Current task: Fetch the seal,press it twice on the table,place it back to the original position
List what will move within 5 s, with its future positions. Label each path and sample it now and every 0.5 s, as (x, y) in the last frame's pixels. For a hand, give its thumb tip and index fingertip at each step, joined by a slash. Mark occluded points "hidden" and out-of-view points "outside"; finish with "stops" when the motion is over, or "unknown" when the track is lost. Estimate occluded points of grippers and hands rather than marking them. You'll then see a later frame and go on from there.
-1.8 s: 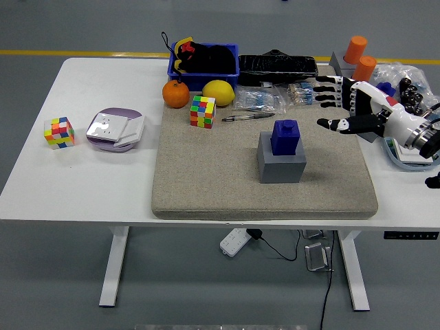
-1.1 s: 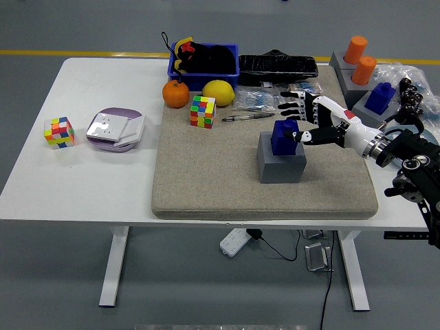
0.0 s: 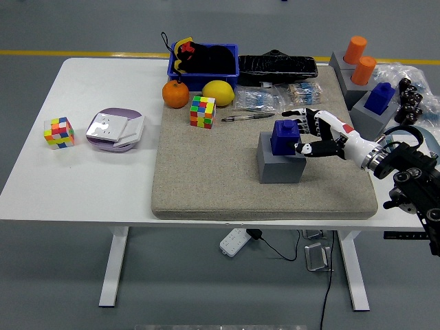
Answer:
blue square seal: (285, 139) (283, 135) (300, 115) (343, 118) (339, 146) (336, 157) (327, 134) (298, 118) (282, 131) (281, 135) (283, 135)
black and white robot hand: (289, 146)/(283, 114) (288, 139)/(281, 112) (305, 122)/(300, 93) (347, 123)/(346, 95) (343, 151)/(341, 125) (340, 161)/(339, 137) (332, 140)/(330, 113) (303, 124)/(299, 94) (286, 136)/(280, 108) (286, 139)/(279, 111) (287, 140)/(280, 113)

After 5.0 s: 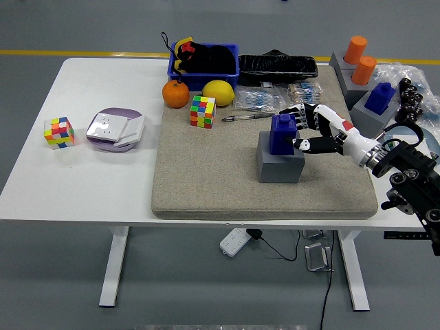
black and white robot hand: (287, 140)/(280, 113) (288, 140)/(281, 113) (291, 139)/(284, 112) (291, 139)/(284, 112) (289, 142)/(281, 115) (287, 144)/(279, 117) (286, 146)/(279, 117) (287, 149)/(282, 108) (306, 144)/(305, 100) (344, 126)/(351, 84) (389, 113)/(402, 78)

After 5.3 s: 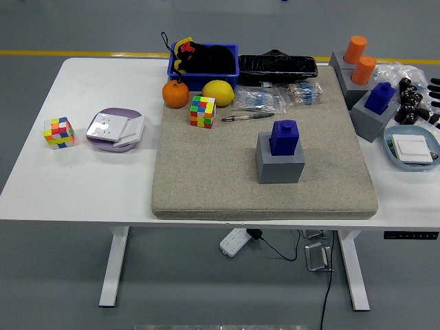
black and white robot hand: (417, 111)/(431, 80) (435, 113)/(439, 82) outside outside outside outside outside outside outside outside outside

